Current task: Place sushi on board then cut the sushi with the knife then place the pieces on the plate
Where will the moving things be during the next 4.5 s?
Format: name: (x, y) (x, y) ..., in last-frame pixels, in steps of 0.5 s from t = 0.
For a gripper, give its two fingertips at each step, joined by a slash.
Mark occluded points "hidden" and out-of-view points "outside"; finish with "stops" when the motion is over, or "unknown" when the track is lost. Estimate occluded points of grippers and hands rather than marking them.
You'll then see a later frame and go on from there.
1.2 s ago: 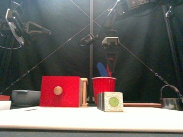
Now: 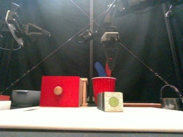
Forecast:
red plastic knife: (107, 82) (107, 82) (107, 82) (108, 82) (114, 67) (118, 50) (113, 44) (107, 42) (105, 42) (106, 43)
robot's left gripper: (46, 31)/(46, 31) (46, 31)/(46, 31) (46, 31)/(46, 31) (46, 32)/(46, 32) (46, 32)/(46, 32) (49, 27)/(49, 27) (65, 27)/(64, 24) (77, 41)/(74, 25) (86, 48)/(85, 33) (88, 48)/(88, 40)
robot's right gripper: (108, 66)/(106, 67) (105, 66)/(104, 67) (105, 66)/(105, 67) (107, 67)/(107, 67) (115, 48)/(115, 48) (130, 27)/(129, 30) (128, 26)/(126, 30) (129, 26)/(126, 31) stops

